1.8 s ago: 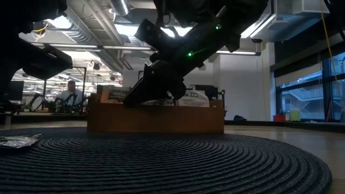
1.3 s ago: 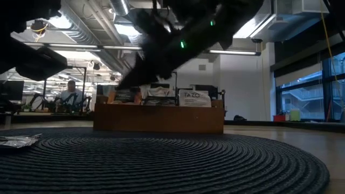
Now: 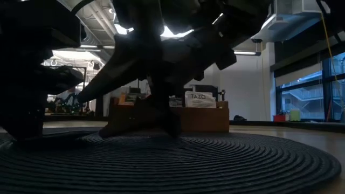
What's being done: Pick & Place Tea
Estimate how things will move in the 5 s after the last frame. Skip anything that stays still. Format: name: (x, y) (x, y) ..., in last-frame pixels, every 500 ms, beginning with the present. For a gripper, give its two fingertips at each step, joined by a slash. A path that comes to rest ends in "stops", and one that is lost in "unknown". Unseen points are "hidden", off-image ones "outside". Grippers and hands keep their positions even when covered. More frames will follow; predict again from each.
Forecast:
dark foil tea packet: (57, 137) (70, 133) (66, 128) (89, 100) (156, 57) (164, 39) hidden hidden hidden hidden hidden
round dark woven placemat: (161, 161) (167, 161) (168, 161) (164, 161) stops
robot's left gripper: (32, 141)/(25, 142) (47, 137)/(42, 138) (47, 137)/(42, 138) (55, 89)/(51, 88) (83, 50)/(81, 49) (121, 34)/(120, 33) (148, 5)/(147, 2) (154, 2)/outside (155, 9)/outside outside (155, 5)/(155, 5)
robot's right gripper: (80, 101)/(102, 135) (81, 103)/(105, 139) (91, 121)/(99, 131) (114, 96)/(115, 97) (178, 56)/(178, 56) (182, 44)/(182, 45) outside outside outside (174, 0)/(174, 1) (174, 4)/(175, 9)

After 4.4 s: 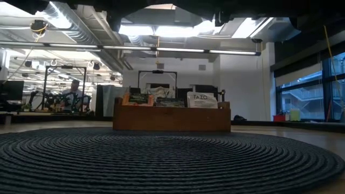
dark foil tea packet: hidden hidden hidden (158, 23) (158, 27) (168, 53) (172, 90) (175, 102) (173, 110) stops
robot's left gripper: outside outside (149, 27)/(149, 27) (148, 32)/(148, 32) (147, 36)/(147, 34) (142, 33)/(142, 30) (135, 26)/(133, 22) (137, 29)/(136, 25) (137, 29)/(136, 25) (137, 32)/(136, 29) (136, 35)/(135, 32)
robot's right gripper: (174, 0)/(174, 1) outside/(173, 2) (196, 11)/(195, 24) (173, 5)/(171, 16) (161, 15)/(160, 17) (171, 45)/(171, 45) (175, 86)/(175, 86) (176, 94)/(176, 94) (173, 107)/(173, 107) (169, 100)/(169, 100) (165, 89)/(166, 88)

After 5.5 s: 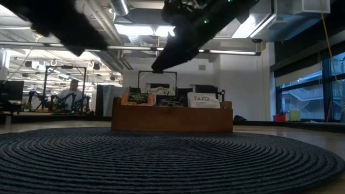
orange peach tea packet: hidden hidden hidden hidden hidden hidden hidden hidden hidden (45, 20) (91, 20)
robot's left gripper: (108, 47)/(104, 42) outside outside outside outside outside outside outside outside (60, 13)/(60, 13) (94, 16)/(94, 16)
robot's right gripper: (154, 68)/(156, 70) (142, 49)/(145, 53) (123, 52)/(127, 56) (118, 53)/(123, 57) (117, 52)/(122, 56) (117, 52)/(122, 56) (118, 53)/(123, 57) (119, 55)/(124, 59) (119, 55)/(123, 59) (152, 44)/(157, 47) outside

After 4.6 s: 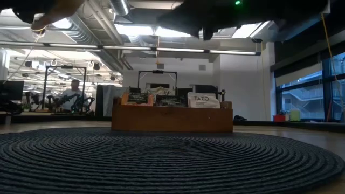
orange peach tea packet: (58, 11) (95, 21) (120, 22) (121, 22) (122, 22) (123, 24) (124, 20) (127, 19) (128, 15) (125, 5) (124, 7)
robot's left gripper: (69, 7)/(69, 7) (98, 18)/(98, 18) (121, 18)/(121, 18) (124, 18)/(124, 18) (124, 17)/(124, 17) (108, 1)/(108, 1) outside (107, 15)/(101, 2) (107, 18)/(100, 4) (109, 19)/(103, 6) (116, 18)/(110, 2)
robot's right gripper: (157, 25)/(161, 30) outside (134, 11)/(142, 26) (120, 21)/(135, 34) (126, 19)/(129, 22) (133, 29)/(133, 29) (135, 14)/(135, 14) (146, 26)/(146, 27) (145, 23)/(145, 23) (139, 9)/(139, 9) (139, 9)/(139, 9)

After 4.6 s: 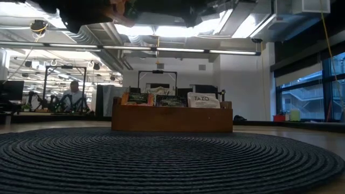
orange peach tea packet: (124, 3) (124, 7) (124, 12) (124, 14) (125, 15) hidden hidden hidden hidden hidden (136, 44)
robot's left gripper: (112, 18)/(107, 4) (116, 18)/(110, 2) (115, 15)/(111, 6) (113, 11)/(112, 10) (113, 11)/(113, 11) outside outside outside outside outside (90, 28)/(82, 20)
robot's right gripper: (138, 6)/(138, 6) (139, 9)/(139, 9) (140, 16)/(141, 16) (141, 17)/(141, 18) (144, 21)/(144, 21) outside outside outside outside outside (148, 36)/(148, 36)

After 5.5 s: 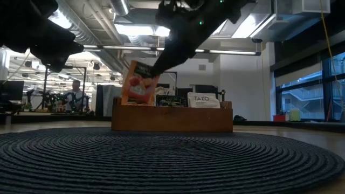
orange peach tea packet: (140, 84) (140, 90) (139, 95) (139, 101) (138, 108) stops
robot's left gripper: (81, 48)/(73, 38) (81, 49)/(73, 40) (81, 50)/(73, 41) (84, 53)/(77, 45) (85, 56)/(78, 48) (84, 57)/(77, 49) (84, 57)/(77, 50) (82, 63)/(75, 57) (83, 47)/(77, 40) (92, 38)/(88, 31) (96, 46)/(94, 40)
robot's right gripper: (153, 71)/(153, 71) (151, 90)/(151, 90) (148, 83)/(148, 83) (149, 93)/(149, 92) (145, 99)/(145, 99) (145, 99)/(145, 98) (141, 92)/(140, 91) (146, 71)/(146, 72) (203, 35)/(202, 38) (249, 39)/(245, 44) (262, 43)/(258, 47)

